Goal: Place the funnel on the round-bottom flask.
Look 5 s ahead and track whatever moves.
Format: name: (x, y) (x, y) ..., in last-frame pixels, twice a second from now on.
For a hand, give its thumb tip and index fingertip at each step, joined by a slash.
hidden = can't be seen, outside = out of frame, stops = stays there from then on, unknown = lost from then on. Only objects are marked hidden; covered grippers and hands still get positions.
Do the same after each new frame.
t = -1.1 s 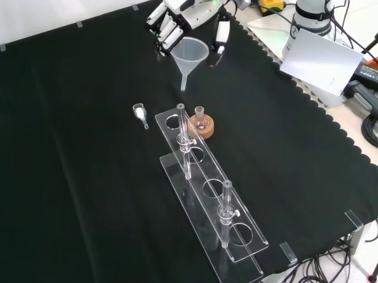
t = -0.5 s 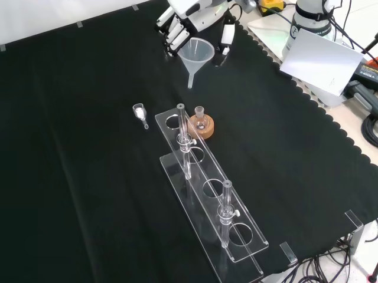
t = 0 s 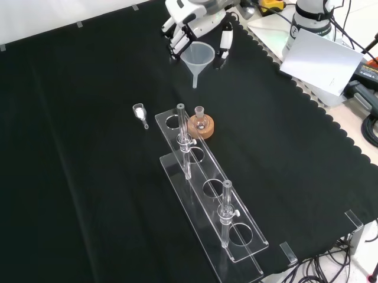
translucent plastic funnel: (197, 60) (199, 71) (196, 71) (208, 72) (202, 67) (181, 57) (191, 69) (195, 76) (198, 79) (200, 83) (200, 85)
white five-fingered robot hand: (218, 67)/(173, 61) (219, 77)/(175, 74) (216, 76)/(173, 74) (228, 76)/(183, 74) (222, 71)/(177, 68) (201, 64)/(158, 59) (210, 74)/(168, 72) (215, 80)/(172, 79) (218, 82)/(175, 83) (220, 85)/(177, 87) (219, 88)/(177, 90)

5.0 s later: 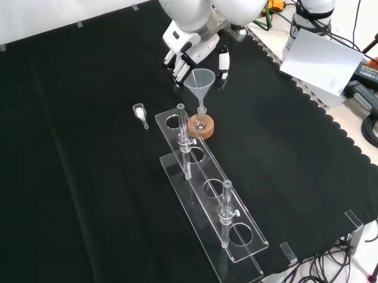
translucent plastic funnel: (200, 85) (198, 88) (198, 90) (197, 92) (197, 92) (197, 93) (197, 96) (197, 98) stops
white five-fingered robot hand: (219, 88)/(177, 90) (217, 91)/(176, 93) (216, 93)/(175, 96) (215, 95)/(174, 98) (215, 95)/(175, 99) (216, 95)/(175, 99) (218, 95)/(175, 99) (220, 95)/(174, 99) (222, 93)/(173, 96) (224, 91)/(171, 91) (217, 76)/(162, 75)

